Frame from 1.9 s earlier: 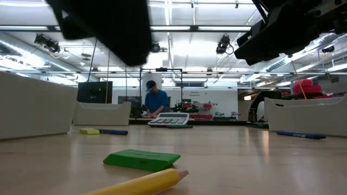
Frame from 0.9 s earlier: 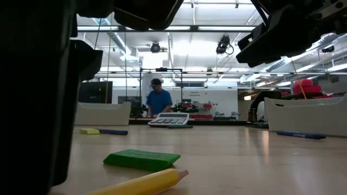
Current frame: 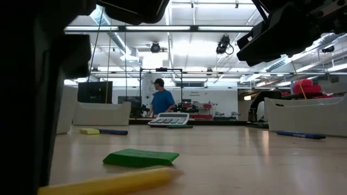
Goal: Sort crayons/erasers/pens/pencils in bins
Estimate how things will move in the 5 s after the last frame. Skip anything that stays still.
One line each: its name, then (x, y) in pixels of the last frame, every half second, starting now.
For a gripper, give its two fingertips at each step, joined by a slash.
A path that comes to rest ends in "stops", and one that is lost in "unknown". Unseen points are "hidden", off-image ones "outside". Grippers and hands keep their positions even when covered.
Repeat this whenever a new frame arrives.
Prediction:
yellow pencil: (103, 185) (100, 175) (103, 165) (103, 168) (103, 172) (103, 172) (103, 172) (103, 172) (103, 172) (103, 172) (100, 170)
robot's left gripper: outside (89, 181)/(89, 182) (102, 109)/(102, 109) outside outside outside outside outside outside outside outside

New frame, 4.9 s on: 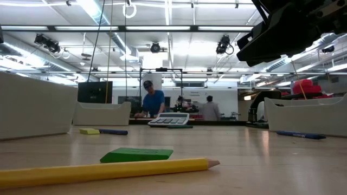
yellow pencil: (103, 172) (87, 161) (87, 160) (87, 160) (87, 160) (87, 160) (87, 160) (88, 161) (95, 123) (131, 54) (158, 47)
green eraser: (137, 155) (134, 151) (134, 151) (134, 151) (134, 151) (134, 151) (134, 151) (133, 151) (132, 149) (131, 147) (131, 147)
robot's left gripper: outside outside outside outside outside outside outside outside outside (100, 51)/(100, 51) (142, 48)/(143, 49)

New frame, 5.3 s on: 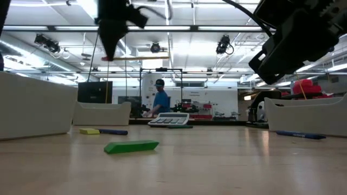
yellow pencil: (136, 58) (114, 81) (110, 89) hidden hidden hidden hidden hidden hidden hidden hidden
robot's left gripper: (112, 60)/(112, 60) (93, 81)/(93, 82) (88, 90)/(88, 90) (87, 98)/(88, 99) (91, 98)/(93, 100) (148, 81)/(150, 81) (160, 82)/(162, 83) (149, 60)/(151, 60) (139, 72)/(140, 72) (132, 78)/(133, 79) (132, 79)/(133, 79)
robot's right gripper: (264, 70)/(261, 73) (242, 62)/(240, 65) (222, 69)/(221, 71) (212, 76)/(212, 78) (220, 75)/(220, 77) (215, 84)/(215, 84) (204, 78)/(206, 79) (183, 79)/(184, 80) (173, 110)/(171, 108) (173, 115)/(170, 114) (171, 125)/(169, 124)

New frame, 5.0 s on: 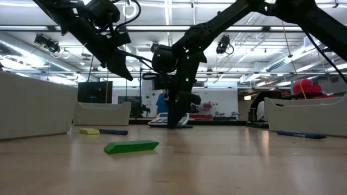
dark green pen: (180, 127) (180, 127) (182, 127) (188, 121) (198, 91) (229, 52) (286, 45) (323, 59) hidden hidden hidden
robot's left gripper: (132, 79)/(133, 79) (130, 80)/(131, 81) (130, 80)/(131, 81) (132, 80)/(133, 81) (133, 80)/(133, 80) (134, 79)/(135, 79) (135, 78)/(136, 78) (135, 78)/(136, 78) (136, 77)/(136, 77) (140, 69)/(140, 68) (132, 58)/(132, 55)
robot's right gripper: (171, 125)/(169, 124) (174, 128)/(173, 127) (174, 128)/(173, 128) (176, 124)/(176, 124) (182, 89)/(182, 89) (213, 49)/(212, 51) (264, 43)/(263, 44) outside/(346, 58) outside outside outside

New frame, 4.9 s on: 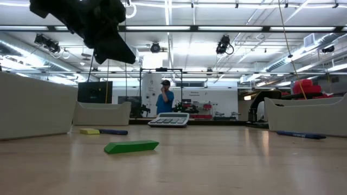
blue pen with white lettering: (301, 135) (301, 135) (301, 135) (301, 135) (302, 135) (307, 135) stops
robot's left gripper: (135, 62)/(135, 59) (137, 51)/(137, 47) (133, 48)/(133, 43) (135, 49)/(134, 45) (135, 49)/(134, 44) (133, 48)/(132, 42) (135, 49)/(136, 45) (140, 55)/(141, 53) stops
robot's right gripper: outside (290, 99)/(291, 100) (285, 129)/(288, 129) (285, 131)/(287, 131) (291, 133)/(292, 132) (294, 134)/(293, 133) (294, 134)/(290, 132) (291, 129)/(286, 126) (275, 113)/(271, 110) (289, 103)/(284, 102) (299, 125)/(295, 124)

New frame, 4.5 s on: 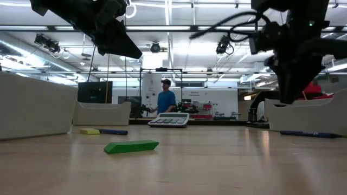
blue pen with white lettering: (310, 134) (309, 134) (307, 134) (304, 133) (302, 133) (302, 133) (303, 127) (298, 101) hidden hidden hidden
robot's right gripper: (289, 103)/(284, 102) (299, 125)/(295, 124) (298, 129)/(293, 127) (285, 126)/(281, 125) (297, 136)/(292, 133) (300, 139)/(296, 137) (303, 136)/(301, 135) (300, 85)/(297, 86) outside outside outside

